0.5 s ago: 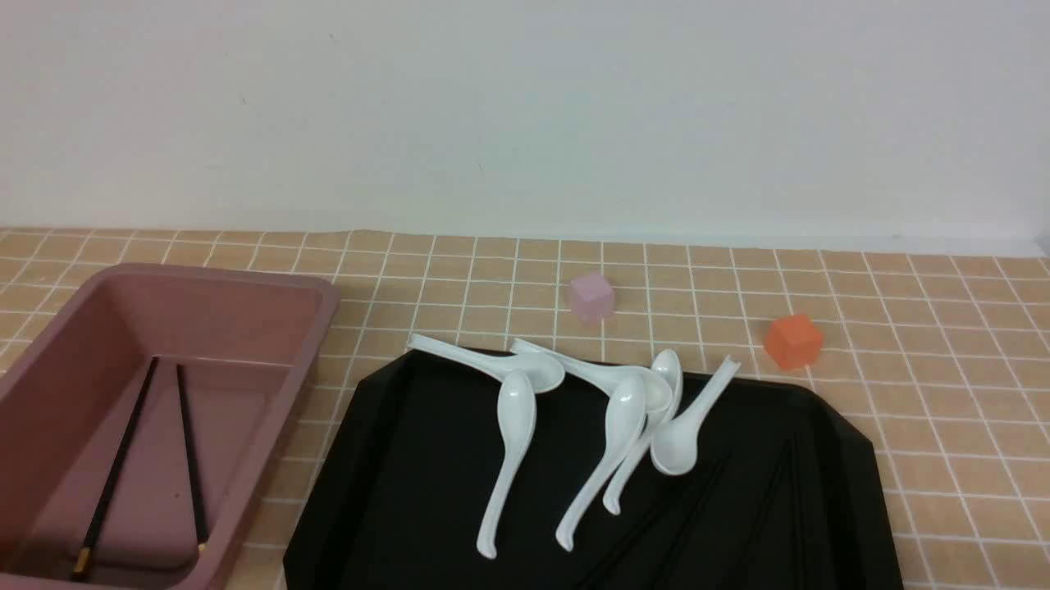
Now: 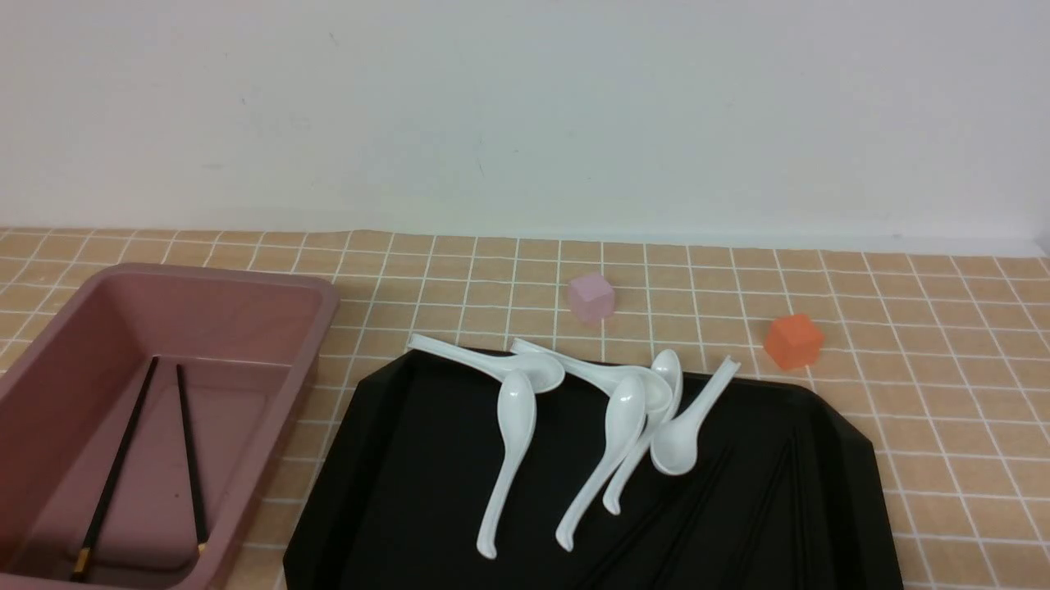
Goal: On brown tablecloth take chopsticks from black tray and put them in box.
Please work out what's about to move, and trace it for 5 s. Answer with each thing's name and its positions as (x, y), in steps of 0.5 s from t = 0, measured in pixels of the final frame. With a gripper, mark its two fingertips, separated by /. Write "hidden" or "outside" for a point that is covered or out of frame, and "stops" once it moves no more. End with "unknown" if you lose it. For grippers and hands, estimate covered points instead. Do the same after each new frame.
black chopstick with gold band: (623, 544) (623, 544) (623, 544) (623, 544) (623, 544) (623, 544) (623, 544) hidden hidden hidden (381, 288)
black chopstick with gold band: (633, 546) (633, 546) (633, 546) (633, 546) (633, 546) (633, 546) (633, 546) hidden hidden hidden (397, 279)
robot's left gripper: outside outside outside (17, 508)/(16, 506) (219, 585)/(220, 585) outside (521, 588)/outside (531, 582)/outside outside (555, 566)/(571, 578) (341, 353)/(363, 358)

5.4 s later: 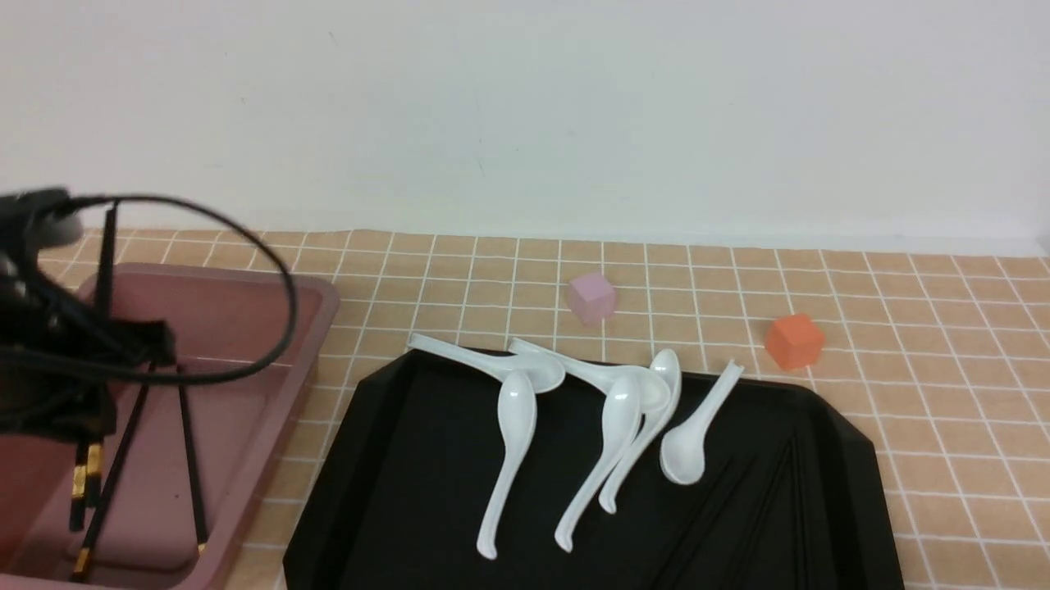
black chopstick with gold band: (92, 367) (156, 472) (143, 475) stops
black chopstick with gold band: (102, 357) (167, 464) (192, 475) stops
robot's left gripper: (90, 426)/(113, 421) (115, 472)/(160, 460) (83, 448)/(83, 448) outside outside outside outside outside stops

